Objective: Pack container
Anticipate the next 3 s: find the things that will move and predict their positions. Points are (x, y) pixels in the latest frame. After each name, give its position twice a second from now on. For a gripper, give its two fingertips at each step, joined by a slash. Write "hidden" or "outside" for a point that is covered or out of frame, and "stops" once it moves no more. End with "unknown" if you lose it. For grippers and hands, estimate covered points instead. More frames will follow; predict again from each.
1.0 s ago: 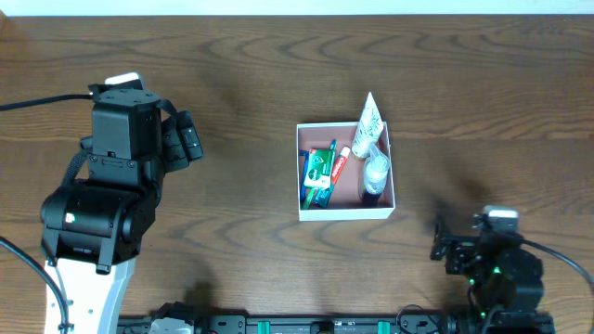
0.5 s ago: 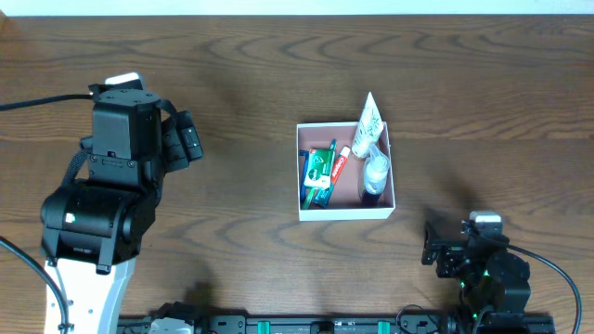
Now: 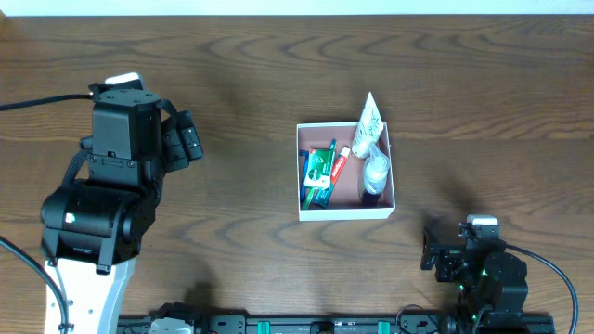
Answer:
robot's left gripper: (117, 138)/(178, 122) (116, 144)/(176, 127) (119, 216)/(168, 192) (145, 246)/(188, 226) (151, 248)/(193, 229) stops

